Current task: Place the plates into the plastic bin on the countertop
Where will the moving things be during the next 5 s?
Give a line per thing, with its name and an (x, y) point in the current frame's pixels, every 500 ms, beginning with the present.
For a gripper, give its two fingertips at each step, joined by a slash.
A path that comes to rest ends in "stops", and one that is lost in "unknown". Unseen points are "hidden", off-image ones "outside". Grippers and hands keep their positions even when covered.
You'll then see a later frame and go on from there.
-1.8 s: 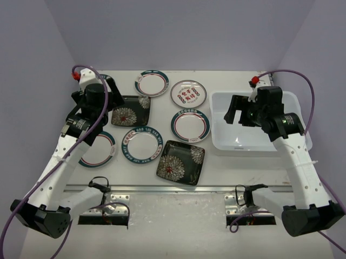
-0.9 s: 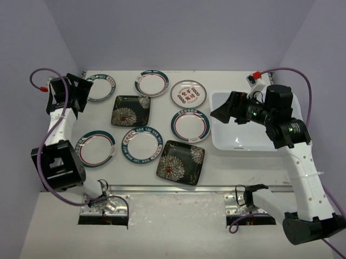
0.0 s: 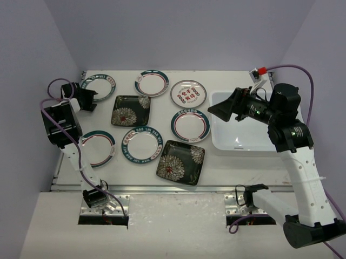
white plate with green lettered rim: (98, 87) (99, 65) (125, 51) (178, 70) (198, 98) (230, 111) (242, 123) (235, 133) stops
robot's left gripper: (96, 104)/(97, 95) (99, 96)/(99, 96) (103, 54)/(103, 54) (164, 92)/(164, 92) (173, 99)/(173, 99) (120, 98)/(136, 88) (112, 113)/(129, 105) (109, 106)/(126, 99) (102, 104)/(117, 95) (101, 107)/(117, 99) (121, 77)/(132, 70)
robot's right gripper: (210, 108)/(221, 105) (211, 106)/(224, 105) (207, 92)/(221, 95) (212, 77)/(221, 83) (210, 94)/(210, 95) (259, 108)/(260, 108) (249, 120)/(250, 120) (242, 118)/(259, 125) (238, 107)/(253, 115) (231, 105)/(244, 113) (220, 104)/(228, 111)

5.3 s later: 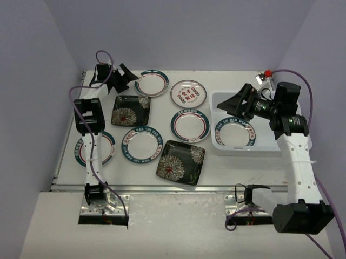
white plate with green and red rim: (151, 83) (151, 83) (152, 81) (150, 44) (190, 88) (203, 105) (212, 110) (234, 117) (235, 126) (236, 131) (235, 132)
robot's left gripper: (130, 85)/(138, 78) (137, 82)/(140, 78) (138, 80)/(138, 80) (133, 45)/(133, 45) (185, 93)/(185, 93) (187, 96)/(187, 96) (175, 93)/(187, 89) (141, 107)/(157, 104) (148, 112)/(163, 109) (154, 110)/(169, 108) (166, 113)/(180, 113)
robot's right gripper: (219, 105)/(227, 111) (219, 103)/(228, 110) (220, 103)/(229, 109) (219, 95)/(229, 103) (217, 91)/(225, 99) (219, 100)/(222, 103) (230, 107)/(230, 107) (260, 115)/(260, 115) (250, 123)/(250, 123) (244, 122)/(262, 129) (236, 100)/(250, 108)

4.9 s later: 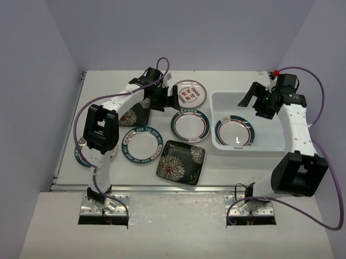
white plate with green and red rim: (190, 126) (190, 126) (192, 122) (192, 107) (203, 103) (230, 112) (240, 125) (241, 129) (240, 131) (237, 131) (236, 131)
robot's left gripper: (165, 110)/(180, 109) (171, 120)/(178, 120) (176, 125)/(177, 125) (167, 105)/(167, 105) (186, 101)/(186, 101) (161, 77)/(177, 75) (154, 97)/(170, 95) (159, 104)/(174, 102) (160, 108)/(175, 104) (166, 103)/(179, 97) (175, 97)/(176, 97)
robot's right gripper: (240, 105)/(255, 113) (227, 101)/(237, 107) (225, 101)/(232, 107) (222, 102)/(229, 108) (220, 106)/(223, 107) (244, 113)/(244, 113) (254, 126)/(254, 126) (241, 125)/(259, 131) (244, 120)/(262, 126) (235, 103)/(250, 110) (230, 105)/(242, 112)

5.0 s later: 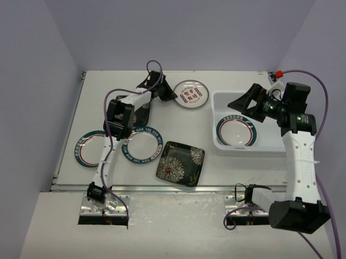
white plate with red characters: (191, 94) (193, 97) (200, 97) (203, 103) (250, 117) (242, 130) (239, 131) stops
robot's left gripper: (176, 97)/(176, 96) (170, 96)/(171, 96) (180, 93)/(180, 93) (174, 95)/(182, 90) (135, 101)/(150, 94) (127, 118)/(144, 112) (122, 108)/(140, 103) (107, 84)/(127, 76) (97, 103)/(117, 95) (98, 111)/(118, 103) (99, 117)/(119, 109)
robot's right gripper: (230, 105)/(241, 111) (225, 99)/(235, 105) (219, 92)/(227, 95) (227, 99)/(227, 99) (267, 118)/(267, 118) (250, 125)/(261, 131) (242, 117)/(260, 124) (160, 115)/(174, 108) (156, 135)/(165, 131) (157, 137)/(159, 136) (157, 133)/(157, 133)

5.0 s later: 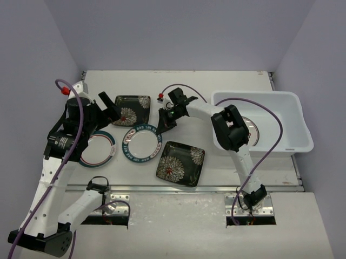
white plate with green lettered rim: (142, 143) (148, 114) (236, 96) (245, 123) (240, 131) stops
white plate with green and red rim: (95, 149) (95, 149) (95, 149) (95, 149) (95, 149) (95, 149) (95, 149) (95, 149) (95, 149) (94, 147) (126, 133)
robot's left gripper: (99, 117)/(119, 109) (101, 116)/(120, 108) (110, 119)/(129, 113) (113, 119)/(132, 113) (114, 118)/(133, 112) (99, 128)/(116, 116) (83, 166)/(92, 148) (75, 147)/(86, 129) (83, 140)/(98, 125) (91, 128)/(107, 115) (86, 112)/(104, 100)
robot's right gripper: (157, 133)/(157, 133) (172, 101)/(172, 101) (265, 105)/(265, 105) (259, 126)/(260, 126) (255, 117)/(270, 128) (197, 101)/(213, 100) (155, 125)/(168, 120) (131, 138)/(145, 136) (109, 142)/(120, 143) (110, 143)/(112, 143) (127, 131)/(127, 131)

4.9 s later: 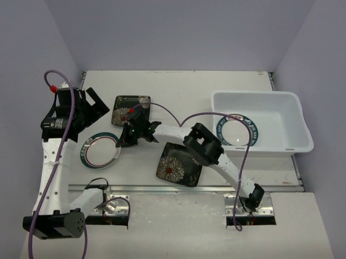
white plate with green and red rim: (101, 151) (197, 84) (237, 109) (242, 127) (238, 130) stops
black square floral plate: (181, 164) (181, 164) (181, 164) (181, 164) (181, 164) (181, 164) (182, 163) (178, 156) (178, 129) (189, 115) (208, 105)
robot's left gripper: (89, 120)/(107, 109) (89, 110)/(107, 99) (107, 105)/(123, 94) (112, 114)/(127, 103) (139, 123)/(155, 119) (153, 153)/(166, 153) (163, 163)/(165, 163) (163, 157)/(163, 157) (157, 128)/(157, 128) (171, 115)/(171, 115) (178, 112)/(182, 107)
robot's right gripper: (117, 144)/(117, 144) (209, 79)/(209, 79) (259, 116)/(259, 116) (252, 121)/(259, 124) (255, 107)/(273, 115) (230, 99)/(241, 106) (223, 100)/(226, 106) (222, 102)/(227, 108) (214, 108)/(220, 113) (210, 107)/(215, 112) (217, 104)/(217, 104)

